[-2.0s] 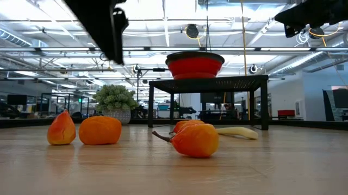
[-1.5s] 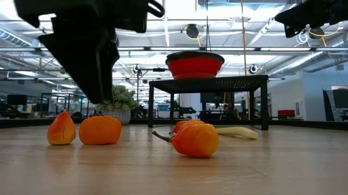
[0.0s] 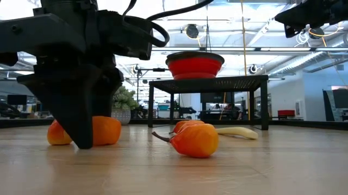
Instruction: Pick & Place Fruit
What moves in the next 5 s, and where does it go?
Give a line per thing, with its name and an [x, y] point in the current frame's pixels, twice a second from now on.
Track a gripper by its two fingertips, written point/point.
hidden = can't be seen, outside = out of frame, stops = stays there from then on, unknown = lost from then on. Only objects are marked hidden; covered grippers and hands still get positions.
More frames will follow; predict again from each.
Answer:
orange: [100, 130] [114, 116] [150, 62] hidden hidden hidden hidden hidden hidden hidden [194, 12]
robot's left gripper: [110, 138]/[94, 147] [115, 135]/[108, 139] [169, 45]/[171, 34] outside outside outside outside outside outside outside [196, 14]/[200, 10]

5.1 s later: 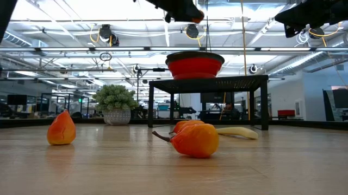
orange: [196, 16] [199, 50] hidden hidden hidden hidden hidden hidden hidden hidden hidden
robot's left gripper: [198, 19]/[202, 16] [201, 50]/[204, 50] [181, 63]/[183, 63] [180, 61]/[183, 61] [179, 62]/[182, 61] [176, 47]/[180, 44] [170, 12]/[176, 1] [160, 6]/outside [130, 45]/[144, 32] [76, 81]/[94, 76] [55, 108]/[82, 101]

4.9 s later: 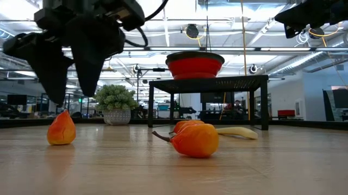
red-yellow pear: [61, 129] [61, 129] [61, 129] [61, 129] [67, 120] [89, 85] hidden hidden hidden hidden hidden
robot's left gripper: [60, 105]/[85, 97] [47, 115]/[77, 108] [41, 138]/[73, 135] [48, 137]/[78, 134] [55, 136]/[71, 135] [104, 77]/[114, 69] outside outside outside outside outside

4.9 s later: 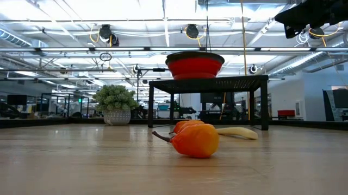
red-yellow pear: hidden hidden hidden [190, 15] [184, 18] [190, 29] hidden hidden hidden hidden hidden
robot's left gripper: outside outside outside [191, 17]/[194, 10] [183, 18]/[186, 13] [191, 30]/[194, 26] [200, 49]/[203, 46] [194, 60]/[197, 58] [194, 65]/[197, 63] [193, 66]/[197, 64] [190, 64]/[196, 61]

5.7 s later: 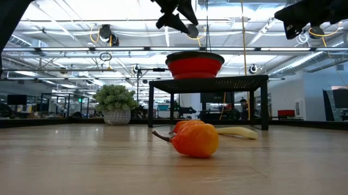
robot's left gripper: [189, 32]/[196, 25] [198, 15]/[204, 9] [210, 16]/[211, 15] [208, 11]/[208, 10] [173, 2]/[173, 1] [135, 2]/[135, 0] [105, 7]/[104, 7] [88, 15]/[88, 15] [78, 22]/[77, 22] [75, 26]/[74, 25] [75, 27]/[75, 27]
robot's right gripper: [275, 16]/[274, 16] [279, 12]/[279, 12] [273, 10]/[273, 11] [256, 11]/[256, 11] [236, 6]/[236, 7] outside outside outside [164, 24]/[164, 24] [167, 46]/[167, 49] [175, 54]/[176, 63]

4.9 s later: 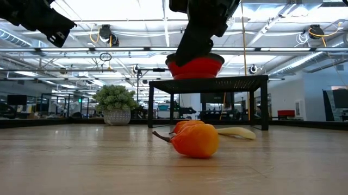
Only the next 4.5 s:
red-orange pear with stem: [183, 128] [183, 128] [183, 128] [183, 128] [183, 128] [185, 128] [188, 129] [188, 129] [187, 125] [184, 111]
robot's left gripper: [75, 26]/[74, 26] [76, 32]/[76, 32] [69, 26]/[68, 26] [67, 30]/[67, 30] [70, 35]/[69, 34] stops
robot's right gripper: [176, 54]/[176, 62] [181, 69]/[183, 78] [174, 79]/[179, 86] [179, 89]/[184, 97] [182, 96]/[187, 103] [175, 117]/[181, 122] [179, 120]/[184, 124] [185, 124]/[190, 127] [185, 124]/[188, 126] [175, 94]/[177, 97]

